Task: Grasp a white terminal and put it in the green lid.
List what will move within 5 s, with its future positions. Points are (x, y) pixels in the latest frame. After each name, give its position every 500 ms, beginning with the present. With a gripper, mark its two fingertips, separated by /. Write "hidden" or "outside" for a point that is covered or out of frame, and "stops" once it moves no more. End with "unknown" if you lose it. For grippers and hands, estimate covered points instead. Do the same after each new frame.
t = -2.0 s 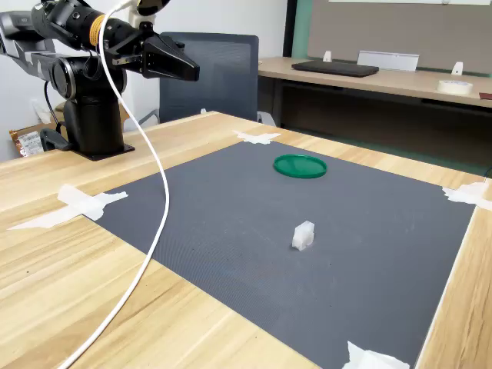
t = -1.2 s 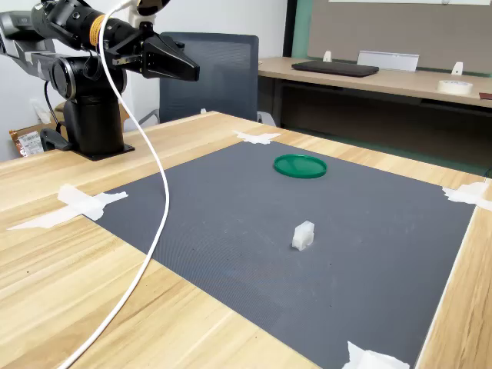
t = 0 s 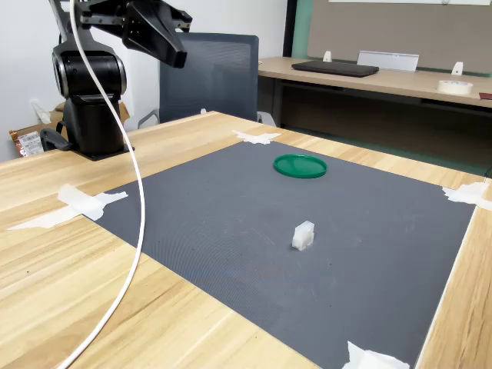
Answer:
white terminal block: (303, 235) (303, 235) (303, 235) (303, 235) (303, 235) (303, 235) (303, 235) (303, 235) (303, 235) (302, 236) (316, 207)
black robot gripper: (178, 60)/(183, 59) (227, 63)/(230, 61) (253, 117)/(252, 115) (293, 157)/(284, 152) (310, 191)/(285, 178) (317, 222)/(293, 204) (313, 243)/(290, 222) (318, 243)/(294, 223) (310, 254)/(286, 234) (306, 250)/(292, 239) (321, 220)/(309, 212)

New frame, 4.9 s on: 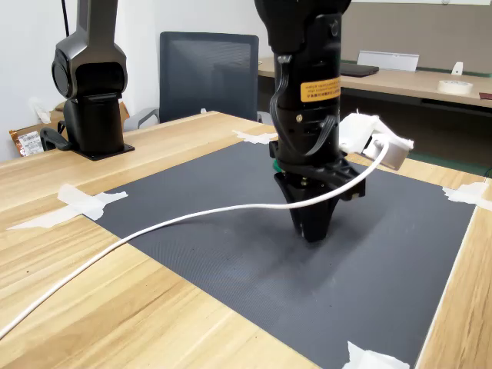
white terminal block: (311, 226) (330, 156) (330, 121) (325, 105) (317, 93) (297, 110) (266, 165) (267, 168) stops
black robot gripper: (316, 239)/(304, 231) (337, 167)/(324, 162) (336, 131)/(326, 129) (330, 114)/(321, 111) (321, 102)/(311, 99) (301, 118)/(290, 115) (308, 118)/(286, 113) (286, 102)/(267, 99) (266, 105)/(248, 102) (263, 113)/(247, 109) (273, 115)/(257, 112)

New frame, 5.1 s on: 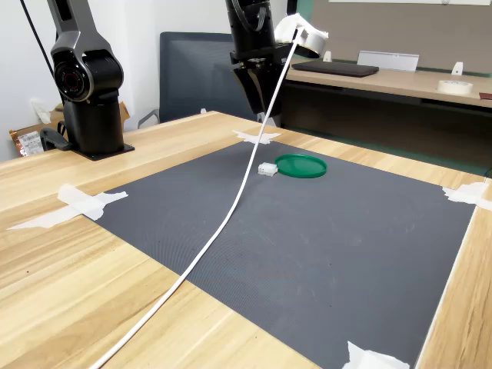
white terminal block: (268, 169) (268, 169) (268, 169) (268, 169) (268, 169) (268, 169) (268, 169) (268, 169) (266, 169) (268, 140) (293, 101)
black robot gripper: (274, 115)/(258, 112) (268, 103)/(253, 101) (264, 117)/(249, 112) (266, 136)/(251, 130) (271, 152)/(253, 145) (271, 164)/(253, 156) (271, 174)/(254, 165) (270, 178)/(254, 168) (269, 178)/(254, 169) (273, 148)/(258, 142) (298, 109)/(284, 105)

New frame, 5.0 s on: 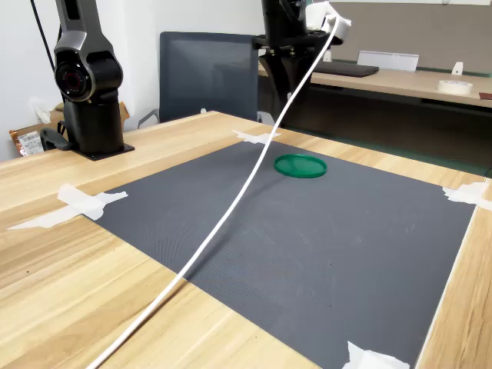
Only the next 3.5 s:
white terminal block: (294, 98) (294, 123) (298, 145) (299, 161) stops
black robot gripper: (300, 106)/(286, 103) (298, 131)/(281, 126) (302, 140)/(282, 133) (305, 139)/(284, 130) (308, 85)/(296, 81) (269, 36)/(268, 33) (216, 15)/(218, 13) (193, 65)/(195, 63)

